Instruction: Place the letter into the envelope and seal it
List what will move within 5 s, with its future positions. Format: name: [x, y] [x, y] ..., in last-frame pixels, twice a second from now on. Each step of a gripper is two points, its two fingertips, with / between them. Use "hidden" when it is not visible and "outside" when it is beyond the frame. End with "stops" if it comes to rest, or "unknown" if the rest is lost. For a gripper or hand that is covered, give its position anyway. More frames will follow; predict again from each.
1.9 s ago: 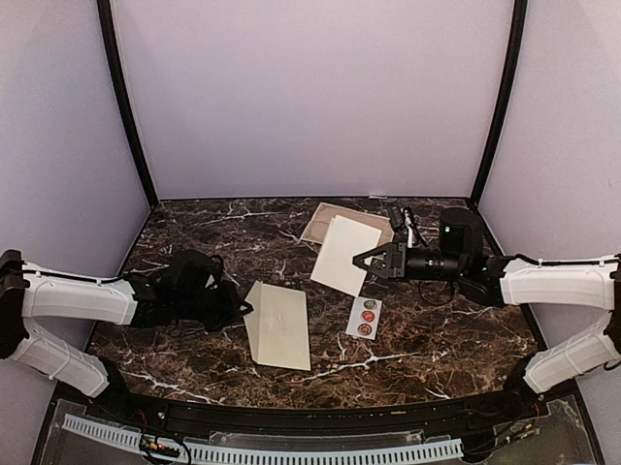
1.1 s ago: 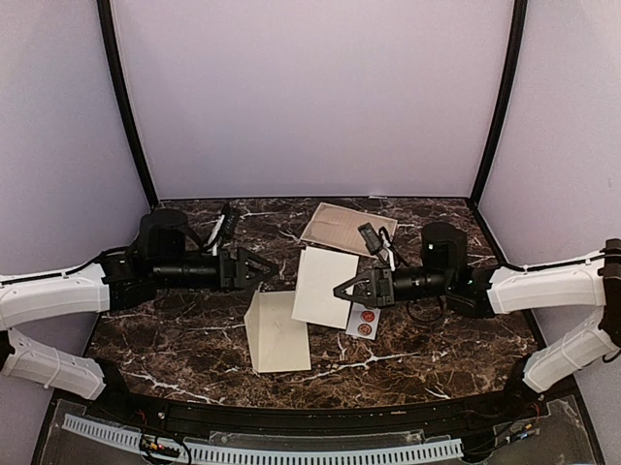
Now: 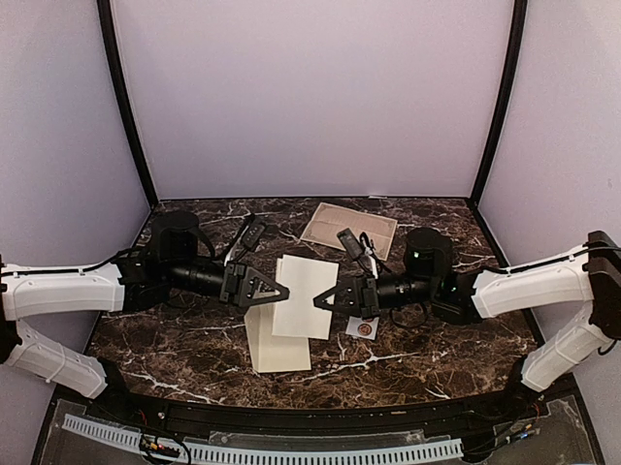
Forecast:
white folded letter: [305, 297] [277, 303] [260, 312] [251, 321] [246, 325] [246, 327] [244, 331] [244, 332] [244, 333] [246, 335] [248, 335]
robot's left gripper: [287, 295]/[287, 295] [273, 296]/[273, 296] [249, 308]/[250, 308] [236, 318]/[237, 318] [232, 321]/[233, 321] [233, 324]/[234, 324] [230, 328]/[230, 327] [228, 329]/[229, 329] [229, 330]/[229, 330] [231, 333]/[232, 333] [234, 333]/[235, 333]
robot's right gripper: [315, 302]/[315, 302] [314, 299]/[325, 295] [288, 316]/[304, 314] [284, 329]/[300, 328] [286, 337]/[302, 335] [283, 337]/[299, 336] [284, 336]/[301, 335] [289, 329]/[309, 328] [291, 330]/[312, 330] [287, 330]/[307, 330] [284, 331]/[304, 331]

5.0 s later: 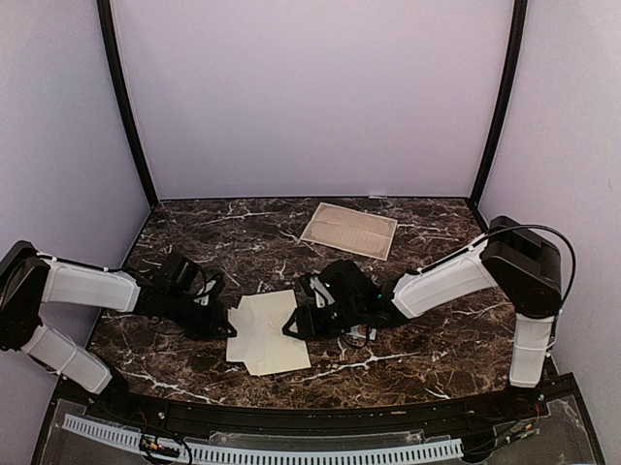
white folded letter: [248, 335] [251, 333] [256, 332] [263, 333] [265, 332] [263, 332] [261, 333] [262, 332] stops
cream envelope: [272, 332] [266, 333] [262, 334] [262, 334] stops
robot's left gripper: [235, 333]/[235, 333] [238, 331]/[238, 331] [241, 334]/[242, 334] [252, 336]/[252, 336] [244, 327]/[254, 324] [236, 325]/[249, 323] [237, 327]/[247, 326] [242, 327]/[247, 326] [249, 327]/[250, 327] [252, 329]/[252, 328] [234, 267]/[255, 263]
robot's right gripper: [284, 331]/[304, 331] [279, 334]/[299, 333] [277, 335]/[296, 335] [275, 335]/[295, 334] [278, 335]/[298, 334] [282, 334]/[302, 333] [282, 337]/[299, 336] [277, 335]/[292, 335] [276, 334]/[289, 334] [275, 334]/[289, 334] [284, 304]/[312, 301]

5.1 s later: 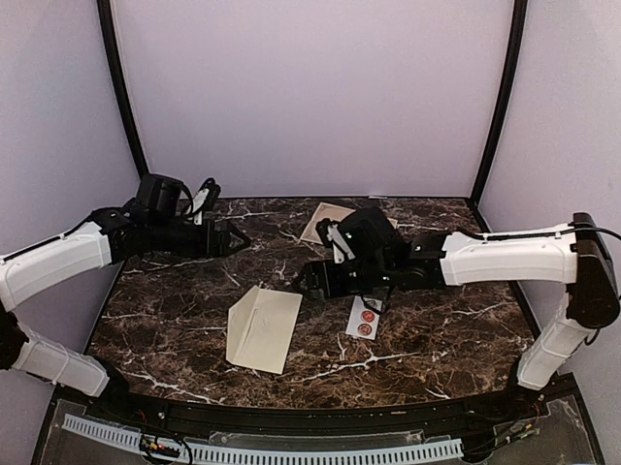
tan lined letter sheet: [349, 231] [349, 231] [349, 231] [353, 235] [372, 253] [378, 260] [384, 266] [390, 273] [394, 279] [394, 289] [397, 293]
robot's left gripper: [225, 246]/[249, 242] [173, 234]/[200, 229] [169, 234]/[196, 231] [170, 235]/[197, 233] [171, 237]/[198, 234] [172, 237]/[198, 235] [171, 240]/[198, 238] [173, 242]/[199, 241] [174, 242]/[200, 241] [181, 242]/[206, 240] [270, 255]/[292, 252]
robot's right gripper: [295, 284]/[328, 281] [363, 246]/[399, 245] [354, 238]/[382, 233] [353, 253]/[380, 250] [378, 279]/[406, 280] [394, 256]/[426, 262] [421, 250]/[449, 257] [413, 257]/[438, 265] [419, 274]/[444, 283] [419, 292]/[446, 306] [428, 273]/[454, 286]

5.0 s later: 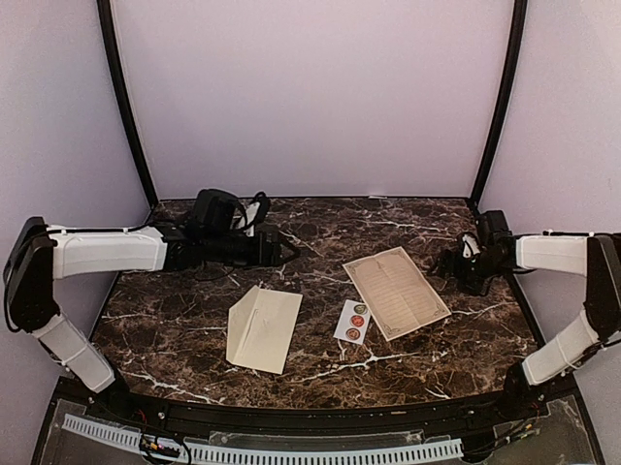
tan lined letter sheet: [397, 293] [397, 293] [397, 293] [394, 293] [391, 292] [389, 292] [388, 295] [389, 295] [391, 291] [393, 287] [388, 262]
robot's left gripper: [276, 257]/[298, 253] [333, 268]/[353, 261] [345, 286]/[365, 279] [350, 286]/[369, 280] [351, 286]/[370, 279] [354, 286]/[372, 279] [357, 285]/[374, 278] [359, 286]/[376, 279] [360, 287]/[377, 280] [358, 285]/[376, 279] [330, 242]/[349, 237]
robot's right gripper: [428, 273]/[453, 286] [420, 269]/[440, 281] [413, 267]/[429, 277] [406, 268]/[421, 277] [401, 270]/[415, 281] [394, 275]/[408, 286] [387, 282]/[407, 289] [382, 291]/[407, 293] [380, 296]/[399, 294] [395, 286]/[398, 286] [396, 257]/[397, 257]

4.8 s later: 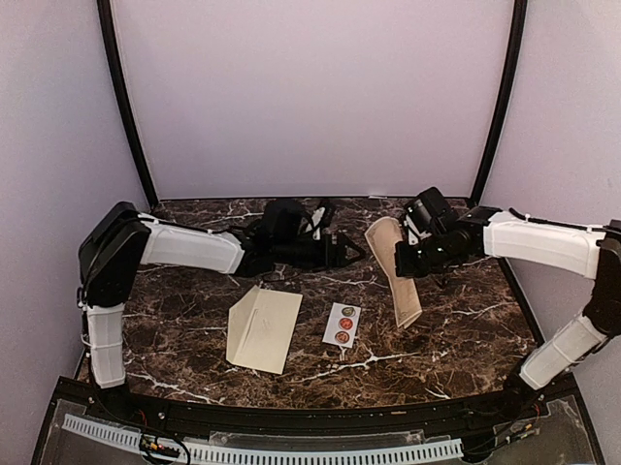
tan lined letter sheet: [396, 271] [373, 244] [354, 246] [343, 252] [340, 256] [322, 251] [318, 262] [323, 253] [325, 248] [328, 249] [328, 260]
robot's left gripper: [344, 260]/[364, 255] [306, 240]/[321, 237] [303, 232]/[311, 230] [307, 232]/[311, 231] [325, 238]/[326, 238] [310, 236]/[310, 236] [294, 244]/[294, 244] [285, 243]/[285, 244] [277, 233]/[280, 238] [221, 194]/[232, 205] [239, 191]/[254, 194]
robot's right gripper: [399, 268]/[400, 268] [377, 240]/[377, 240] [356, 249]/[356, 249] [348, 255]/[348, 255] [344, 258]/[345, 256] [359, 244]/[365, 239] [363, 272]/[352, 259] [356, 262]/[353, 258] [351, 249]/[351, 249] [356, 248]/[356, 248] [359, 265]/[359, 264]

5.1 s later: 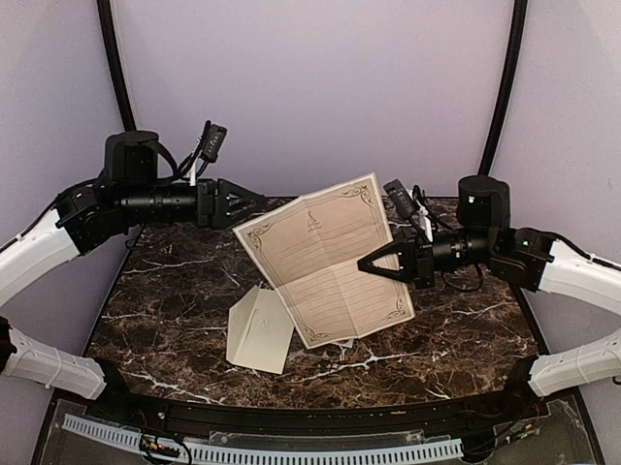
tan lined letter sheet: [327, 262] [330, 280] [330, 295] [331, 301] [325, 306] [327, 313] [329, 318] [327, 318] [325, 314] [315, 296] [306, 278]
robot's left gripper: [251, 200]/[265, 202] [301, 254]/[305, 261] [303, 278]/[306, 285] [300, 285]/[302, 294] [313, 278]/[319, 283] [314, 290]/[317, 295] [306, 307]/[309, 313] [293, 311]/[295, 316] [290, 317]/[290, 317] [283, 317]/[283, 318] [282, 280]/[282, 280]
robot's right gripper: [359, 265]/[359, 265] [347, 267]/[347, 266] [340, 264]/[340, 264] [337, 267]/[337, 267] [329, 281]/[329, 280] [326, 283]/[326, 282] [324, 281]/[324, 280] [324, 278]/[324, 277] [325, 279]/[326, 278] [347, 270]/[354, 253] [383, 259]/[389, 251]

